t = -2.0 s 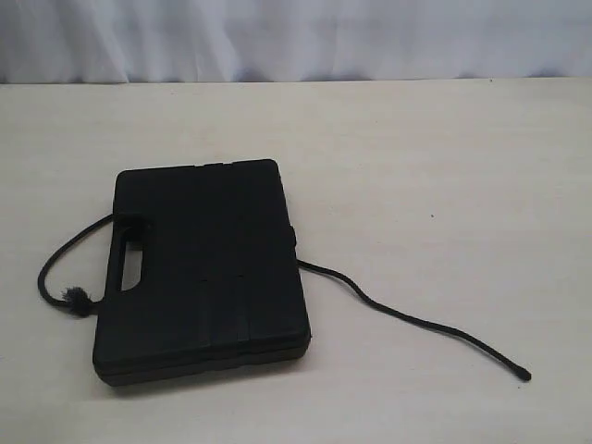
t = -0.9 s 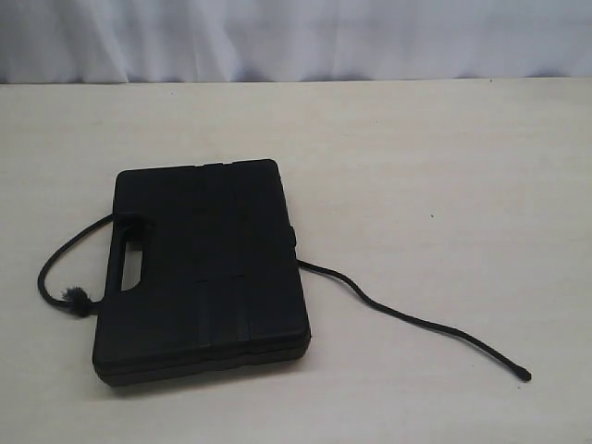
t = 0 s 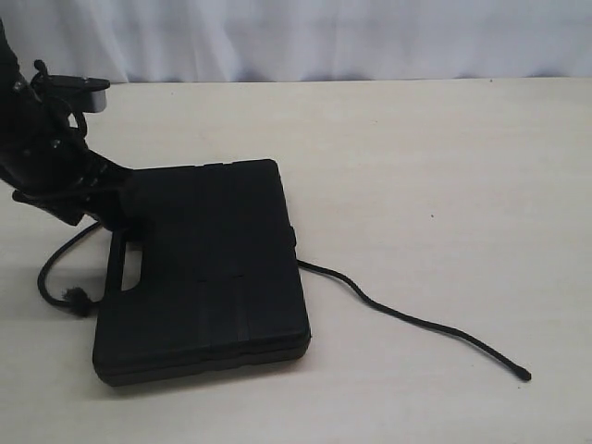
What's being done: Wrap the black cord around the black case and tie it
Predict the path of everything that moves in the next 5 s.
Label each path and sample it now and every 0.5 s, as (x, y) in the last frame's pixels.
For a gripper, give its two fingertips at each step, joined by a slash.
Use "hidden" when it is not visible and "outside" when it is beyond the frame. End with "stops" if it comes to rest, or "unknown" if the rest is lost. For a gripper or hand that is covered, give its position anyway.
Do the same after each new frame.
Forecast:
black case: (204, 269) (204, 269) (241, 248) (244, 202) (275, 196) (289, 189) (292, 184) stops
black cord: (250, 287) (250, 287) (269, 275) (249, 240) (246, 237) (252, 236) stops
robot's left gripper: (82, 220)/(119, 226) (95, 266)/(140, 269) (161, 248)/(175, 246) (165, 203)/(177, 194) (195, 196)/(208, 184) (214, 182)/(225, 168) (226, 168)/(236, 154) (229, 168)/(239, 153) stops
robot's right gripper: outside outside outside outside (518, 179)/(535, 159) (435, 94)/(480, 30) (346, 174)/(402, 86) (291, 252)/(344, 196) (327, 265)/(388, 204) (298, 306)/(357, 227) (277, 308)/(323, 229)

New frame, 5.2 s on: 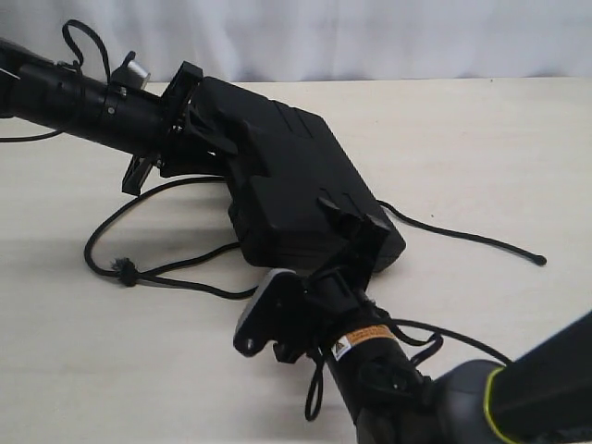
black case: (295, 182) (298, 180) (304, 174) (312, 169) (313, 168) (314, 167) (321, 163) (324, 160) (304, 166) (293, 170) (287, 174)
black cord: (252, 233) (252, 233) (252, 231) (252, 231) (252, 231) (253, 222) (261, 201) (273, 185) (286, 179) (292, 177) (294, 179)
robot's left gripper: (231, 166)/(240, 151) (233, 161)/(242, 147) (212, 148)/(230, 137) (157, 253)/(140, 292) (166, 259)/(155, 298) (155, 282)/(155, 285) (153, 211)/(154, 213) (180, 179)/(181, 181) (206, 170)/(207, 172) (225, 148)/(227, 150) (223, 144)/(224, 146)
robot's right gripper: (273, 277)/(322, 204) (291, 238)/(319, 197) (295, 227)/(332, 193) (301, 220)/(342, 188) (302, 220)/(343, 189) (303, 221)/(344, 189) (303, 213)/(349, 187) (300, 206)/(350, 186) (283, 217)/(330, 191) (261, 243)/(322, 205) (241, 306)/(310, 251)

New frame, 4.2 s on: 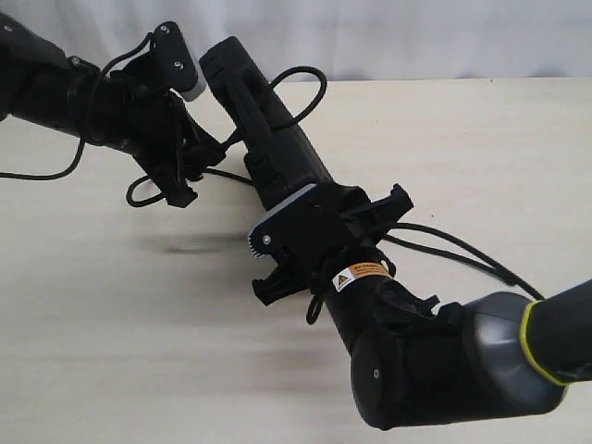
black case: (296, 168) (291, 172) (285, 175) (282, 178) (282, 178) (286, 178) (255, 227) (247, 239) stops
robot's left gripper: (221, 155)/(221, 157) (223, 145)/(224, 147) (223, 145)/(225, 147) (224, 146)/(225, 148) (224, 145)/(225, 147) (215, 128)/(227, 152) (218, 158)/(232, 191) (232, 180)/(236, 189) (229, 153)/(246, 188) (237, 168)/(255, 200) (245, 179)/(248, 185)
robot's right gripper: (281, 224)/(325, 193) (253, 254)/(320, 214) (236, 249)/(314, 198) (326, 37)/(381, 61) (286, 81)/(318, 97) (283, 81)/(286, 83) (282, 69)/(285, 71) (282, 70)/(285, 72) (282, 70)/(285, 72) (282, 70)/(285, 72) (284, 79)/(292, 85)

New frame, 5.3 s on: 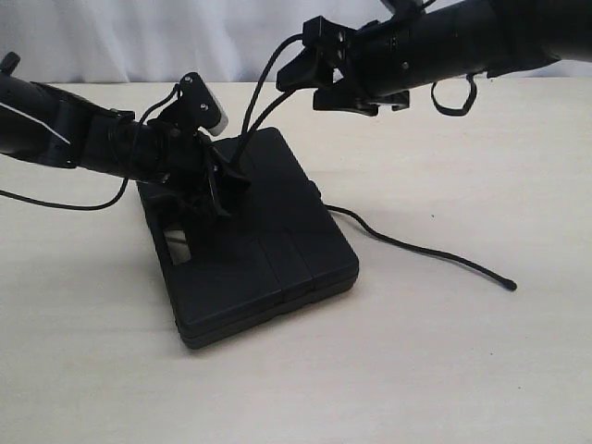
black cord: (303, 174) (303, 174) (302, 174) (302, 174) (302, 174) (302, 174) (305, 179) (314, 198) (321, 213) (324, 197) (328, 191)
robot's left gripper: (245, 179)/(248, 185) (245, 179)/(248, 185) (245, 179)/(248, 185) (245, 179)/(248, 185) (245, 179)/(248, 185) (247, 180)/(250, 186) (247, 180)/(251, 186) (250, 213)/(251, 220) (262, 209)/(257, 216) (278, 147)/(273, 153) (292, 128)/(288, 134)
robot's right gripper: (278, 84)/(313, 106) (389, 87)/(435, 104) (437, 156)/(493, 165) (466, 199)/(527, 213) (474, 228)/(537, 246) (478, 238)/(525, 259) (429, 237)/(465, 218) (443, 269)/(456, 250) (391, 232)/(394, 232) (376, 167)/(379, 170) (365, 170)/(367, 172)

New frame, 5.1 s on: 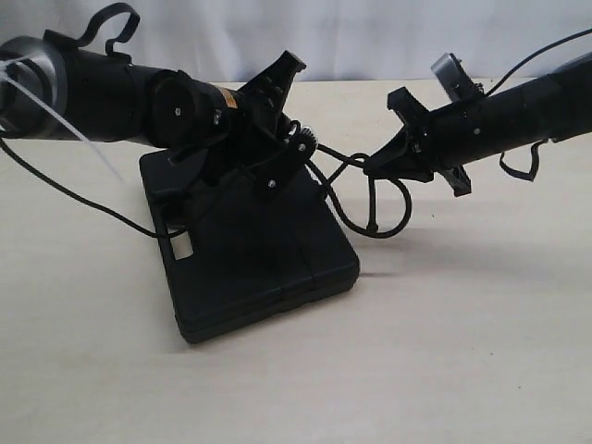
black cord: (328, 191) (326, 201) (327, 203) (332, 209) (338, 218) (334, 229) (333, 231) (327, 227) (327, 227) (326, 221) (323, 209)
robot's left gripper: (293, 128)/(288, 134) (294, 126)/(289, 132) (294, 127)/(289, 133) (294, 128)/(289, 134) (294, 128)/(289, 135) (286, 152)/(279, 156) (285, 145)/(279, 149) (260, 140)/(254, 144) (262, 139)/(256, 143) (292, 143)/(285, 147) (294, 137)/(287, 141)
robot's right gripper: (363, 172)/(365, 174) (378, 206)/(383, 209) (367, 202)/(394, 215) (396, 174)/(423, 191) (419, 222)/(450, 230) (394, 238)/(412, 223) (396, 249)/(413, 233) (400, 251)/(412, 232) (400, 252)/(403, 247) (386, 185)/(389, 185) (366, 176)/(369, 177)

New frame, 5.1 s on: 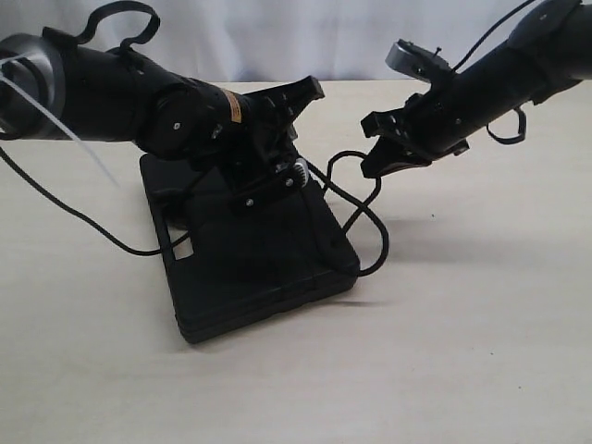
black case: (249, 237) (250, 236) (250, 235) (251, 235) (251, 235) (251, 235) (252, 235) (260, 236) (268, 236) (275, 237) (275, 237)
black cord: (322, 207) (321, 214) (319, 220) (314, 217) (329, 230) (332, 235) (328, 235) (327, 226) (326, 218) (327, 211) (334, 243)
robot's left gripper: (294, 136)/(288, 140) (303, 130)/(297, 134) (306, 142)/(300, 146) (308, 139)/(302, 143) (303, 148)/(298, 154) (298, 150)/(293, 156) (282, 154)/(277, 159) (286, 148)/(280, 153) (290, 143)/(284, 148) (295, 146)/(284, 162) (300, 111)/(303, 171)
robot's right gripper: (363, 174)/(366, 174) (353, 192)/(356, 193) (350, 219)/(365, 223) (331, 201)/(362, 215) (316, 172)/(345, 197) (398, 221)/(423, 216) (384, 237)/(388, 236) (395, 183)/(398, 185) (392, 152)/(394, 154) (334, 186)/(337, 187) (334, 186)/(337, 187)

